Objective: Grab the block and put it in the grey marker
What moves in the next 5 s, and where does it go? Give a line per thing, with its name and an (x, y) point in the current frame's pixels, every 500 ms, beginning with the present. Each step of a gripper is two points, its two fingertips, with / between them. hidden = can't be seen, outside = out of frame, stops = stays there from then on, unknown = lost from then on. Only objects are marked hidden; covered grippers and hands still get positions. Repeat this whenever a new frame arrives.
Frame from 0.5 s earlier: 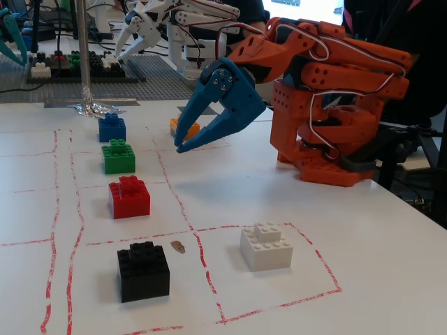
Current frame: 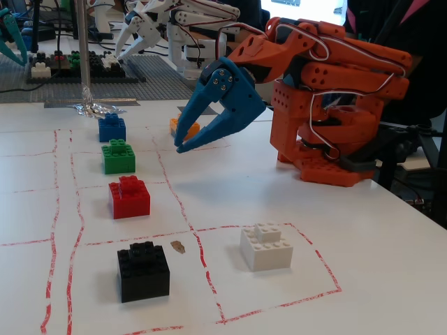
blue gripper: (177, 144)/(178, 151) (177, 144)/(178, 151) (177, 144)/(178, 151) (183, 142)/(185, 149) (185, 128)/(187, 134) (182, 102)/(186, 107) (189, 103)/(197, 109) (170, 89)/(201, 108) (170, 112)/(197, 130) (174, 124)/(195, 141) (175, 121)/(196, 134)

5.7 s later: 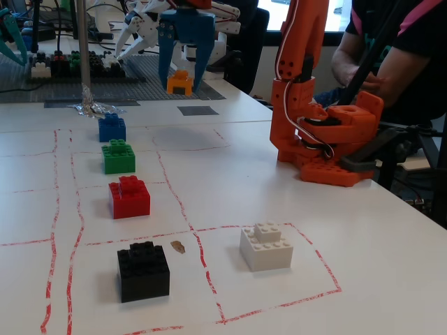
orange toy block: (180, 84) (194, 80) (201, 95) (204, 103) stops
blue gripper: (166, 89)/(194, 91) (180, 87)/(207, 87) (187, 103)/(212, 101) (189, 110)/(215, 108) (177, 105)/(218, 108) (183, 86)/(219, 88) (195, 76)/(209, 77) (197, 95)/(201, 99) (192, 127)/(195, 132) (188, 158)/(189, 164) (182, 150)/(183, 157)

